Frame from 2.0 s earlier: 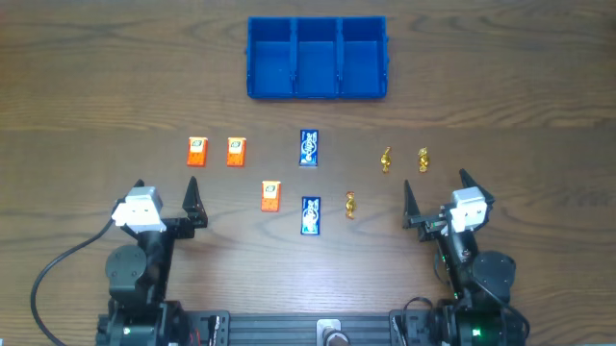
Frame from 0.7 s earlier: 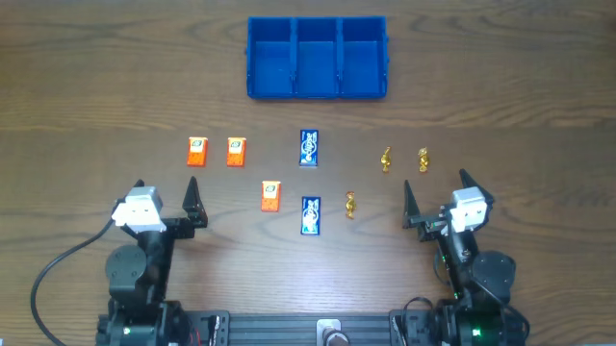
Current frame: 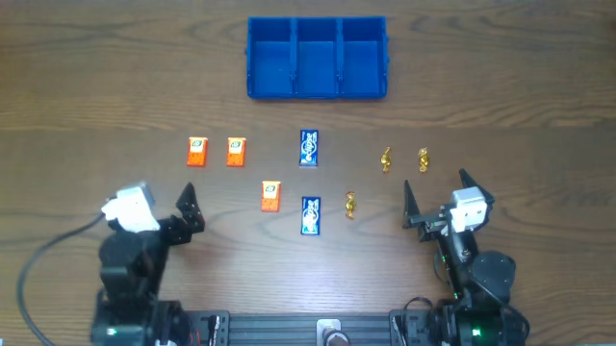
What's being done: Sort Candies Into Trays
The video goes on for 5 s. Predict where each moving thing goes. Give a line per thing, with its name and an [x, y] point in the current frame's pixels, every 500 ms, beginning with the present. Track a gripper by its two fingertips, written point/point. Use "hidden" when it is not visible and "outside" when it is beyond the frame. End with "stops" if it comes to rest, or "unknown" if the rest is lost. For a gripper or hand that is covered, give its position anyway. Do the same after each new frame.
orange Tic Tac box: [197, 151] [197, 151] hidden hidden [198, 136] hidden hidden hidden [270, 70] stops
robot's left gripper: [150, 183]/[197, 180] [152, 138]/[200, 134] [183, 142]/[222, 149] [193, 136]/[220, 143] [201, 135]/[214, 137] outside [274, 29]/[289, 30] [253, 26]/[293, 26] [222, 96]/[267, 97] [232, 154]/[268, 154] [233, 147]/[258, 148]

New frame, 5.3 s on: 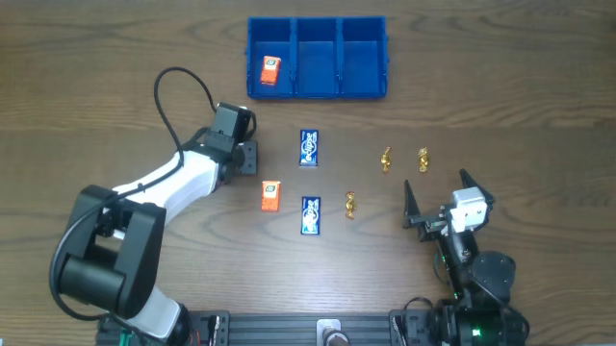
robot's left gripper: [241, 145]/[253, 146] [263, 53]/[279, 54] [269, 36]/[283, 37] [261, 33]/[280, 34] [268, 85]/[317, 90] [261, 189]/[300, 191] [270, 191]/[285, 192] [284, 135]/[299, 136] [263, 34]/[278, 34] [259, 41]/[286, 40] outside

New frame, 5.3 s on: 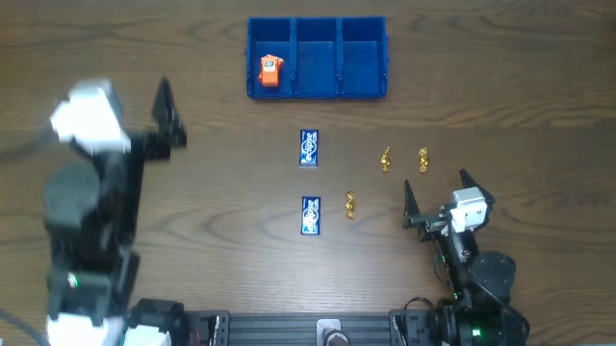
robot's left gripper: [102, 72]/[171, 73] [141, 165]/[196, 169] [150, 171]/[203, 176] stops
robot's right gripper: [408, 182]/[459, 170] [408, 182]/[459, 170] [408, 182]/[459, 170] [408, 182]/[459, 170] [406, 181]/[454, 171] [371, 173]/[410, 167] [300, 209]/[343, 204] [294, 216]/[337, 212] [293, 218]/[334, 213] [298, 215]/[325, 212] [305, 212]/[315, 211]

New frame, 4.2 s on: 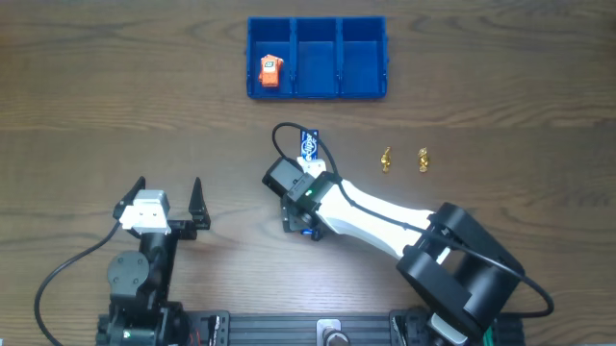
blue Eclipse gum pack: [311, 215] [310, 212] [310, 210] hidden hidden hidden [313, 74] stops
robot's right gripper: [295, 216]/[330, 212] [303, 214]/[316, 212] [305, 183]/[317, 182] [315, 33]/[329, 34] [307, 47]/[323, 46] [293, 63]/[341, 58] [286, 145]/[328, 141] [293, 148]/[330, 148] [306, 149]/[315, 149] [301, 101]/[314, 101] [317, 36]/[330, 35]

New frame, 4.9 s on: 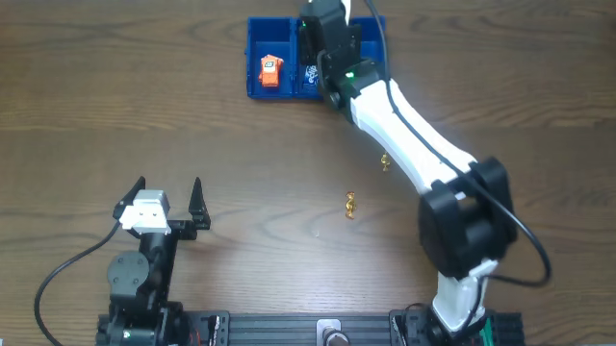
robot's right gripper: [316, 24]/[330, 23] [314, 47]/[327, 45] [297, 48]/[340, 45] [317, 13]/[376, 9] [425, 128]/[482, 133] [374, 186]/[419, 183] [333, 206]/[375, 199] [333, 203]/[376, 201] [337, 208]/[375, 206] [348, 205]/[360, 204] [350, 203]/[357, 202]

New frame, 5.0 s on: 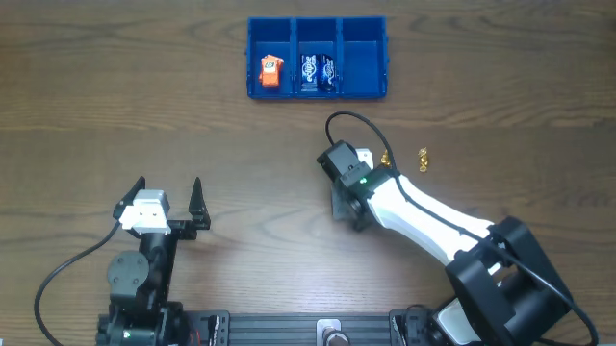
gold-wrapped candy: [386, 160] [386, 160] [386, 160] [386, 160] hidden hidden hidden hidden hidden hidden [358, 79]
robot's right gripper: [350, 203]/[357, 202] [368, 34]/[376, 34] [365, 42]/[373, 43] [355, 58]/[388, 57] [363, 147]/[407, 148] [362, 155]/[400, 158] [367, 158]/[394, 160] [376, 159]/[383, 159] [376, 115]/[382, 115] [362, 50]/[368, 50] [349, 54]/[387, 53]

